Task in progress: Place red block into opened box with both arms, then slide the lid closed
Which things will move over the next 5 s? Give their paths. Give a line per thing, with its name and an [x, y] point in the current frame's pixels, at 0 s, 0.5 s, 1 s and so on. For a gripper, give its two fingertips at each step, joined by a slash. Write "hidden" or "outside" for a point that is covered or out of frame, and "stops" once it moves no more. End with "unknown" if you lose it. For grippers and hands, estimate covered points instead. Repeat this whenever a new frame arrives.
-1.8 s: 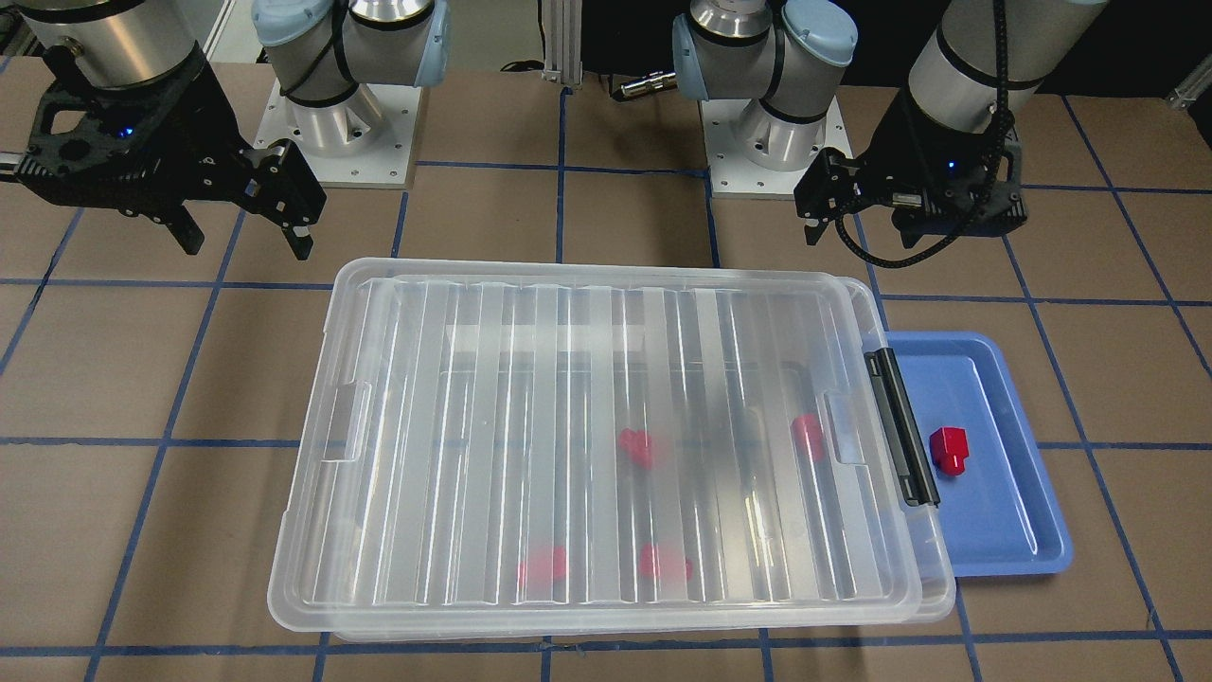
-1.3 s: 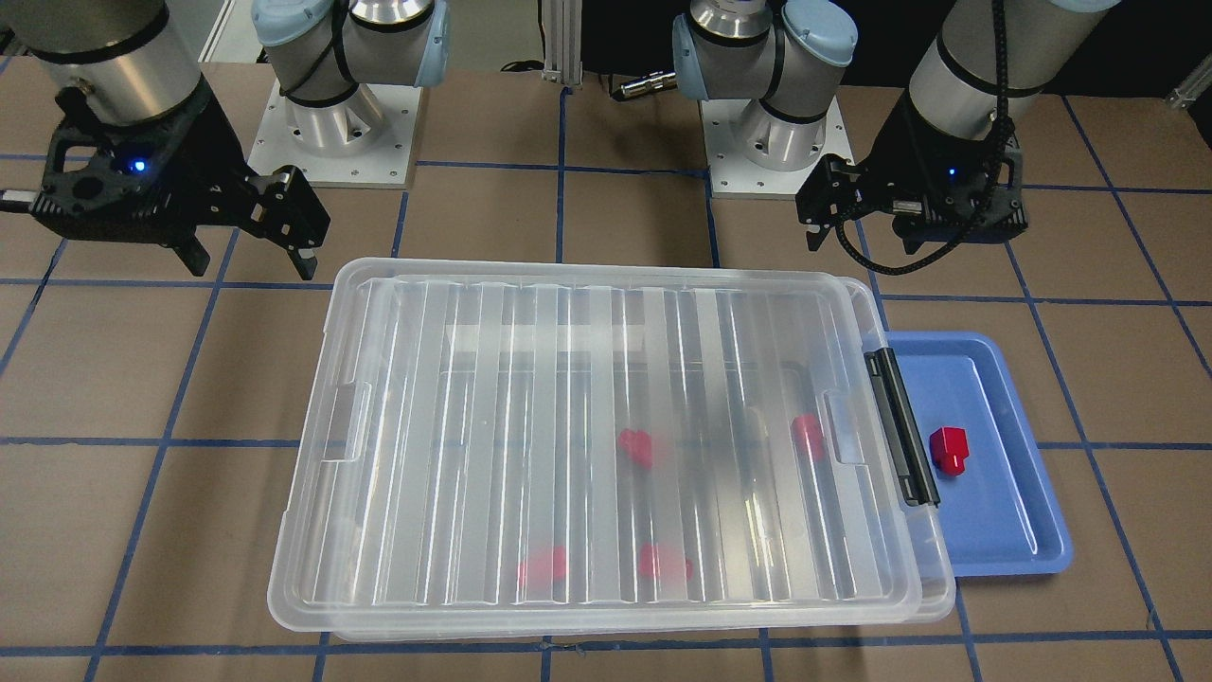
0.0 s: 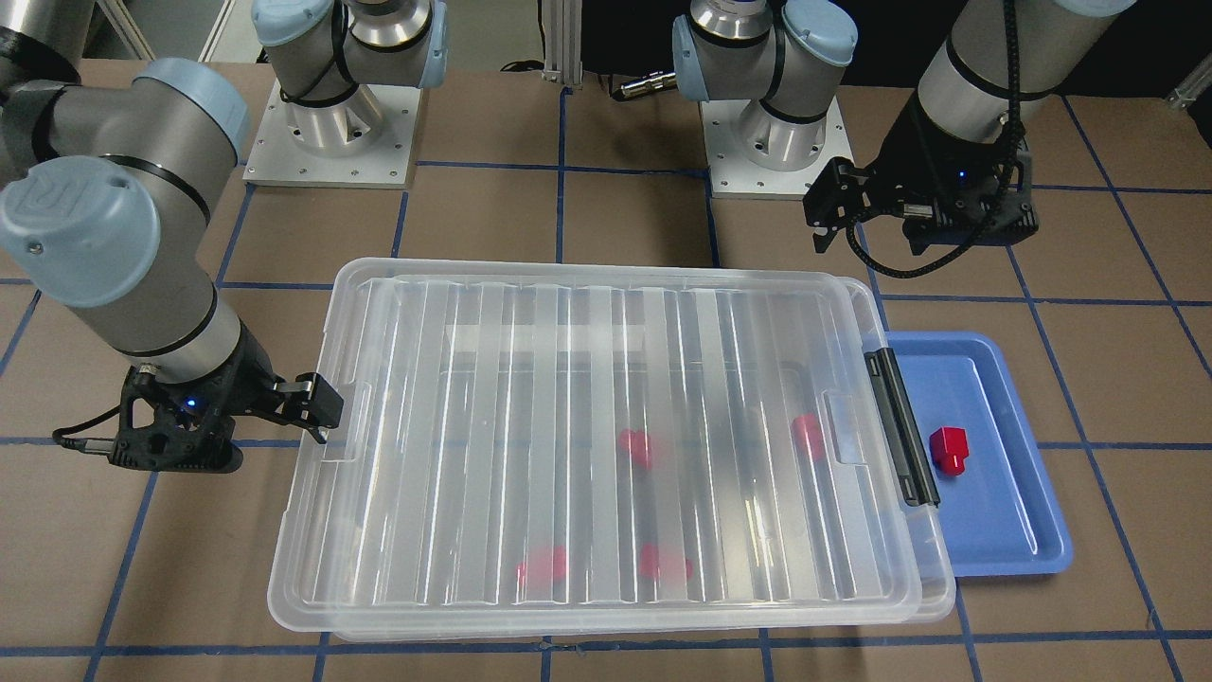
clear plastic lid: [602, 441] [546, 441] [491, 441] [436, 441] [392, 438] stops
red block: [949, 449] [949, 449] [949, 449] [949, 449] [949, 449] [949, 449] [949, 449] [949, 449] [949, 449] [966, 457] [984, 466]
robot's left gripper: [914, 245]/[825, 243] [920, 253]/[832, 252] [954, 257]/[869, 261] [972, 258]/[887, 262] [1021, 276]/[938, 275] [1077, 338]/[1000, 329] [1063, 394]/[993, 383] [1028, 424]/[966, 413] [1005, 445]/[946, 434] [986, 453]/[946, 446] [991, 463]/[972, 459]
robot's right gripper: [322, 432]/[235, 430] [317, 438]/[228, 440] [252, 444]/[161, 449] [150, 441]/[57, 445] [112, 436]/[18, 439] [110, 436]/[16, 439] [85, 409]/outside [116, 300]/[8, 297] [280, 280]/[179, 267] [354, 271]/[256, 256] [358, 271]/[260, 256]

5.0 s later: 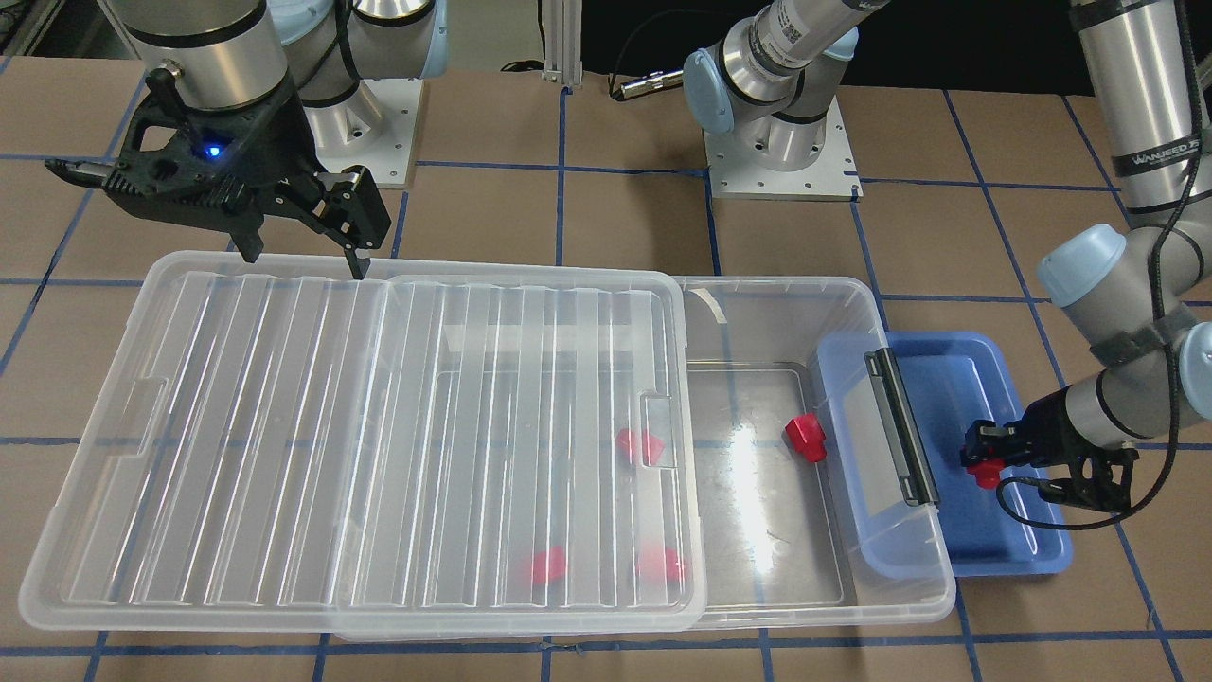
red block: [985, 466] [991, 430] [992, 397] [913, 418] [833, 439] [789, 449] [776, 449] [771, 446] stops
robot's left gripper: [992, 463]/[973, 460] [1045, 446]/[1022, 442] [999, 392]/[973, 390] [867, 399]/[843, 398] [812, 430]/[791, 429] [794, 444]/[774, 443] [785, 440]/[765, 439] [778, 439]/[759, 437] [779, 438]/[754, 437] [805, 440]/[743, 437] [832, 433]/[760, 429]
robot's right gripper: [358, 271]/[260, 256] [358, 272]/[261, 257] [359, 273]/[261, 258] [359, 273]/[261, 258] [359, 273]/[261, 258] [359, 273]/[261, 258] [359, 273]/[261, 258] [359, 273]/[261, 258] [359, 273]/[261, 258] [352, 274]/[253, 260] [189, 301]/[81, 293]

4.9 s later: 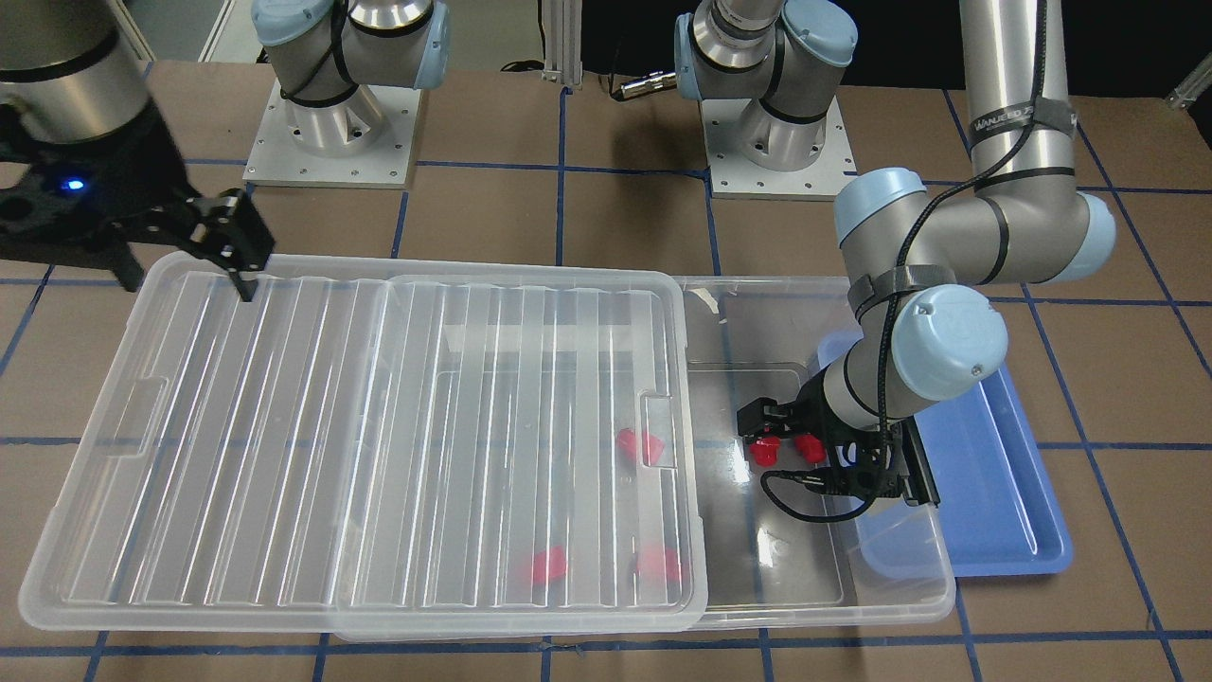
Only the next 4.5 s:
clear plastic lid: [392, 438] [392, 438] [392, 438] [392, 438] [437, 439] [486, 441] [534, 443] [574, 443] [604, 443] [604, 443]
robot's left gripper: [823, 439]/[753, 436] [866, 392]/[786, 388] [895, 305]/[806, 299] [905, 265]/[817, 261] [903, 248]/[815, 245] stops
robot's right gripper: [252, 292]/[146, 283] [53, 325]/outside [49, 394]/outside [80, 415]/outside [118, 421]/[30, 423] [154, 424]/[67, 429] [235, 427]/[148, 431] [287, 424]/[201, 427] [295, 425]/[207, 429] [272, 352]/[170, 352]

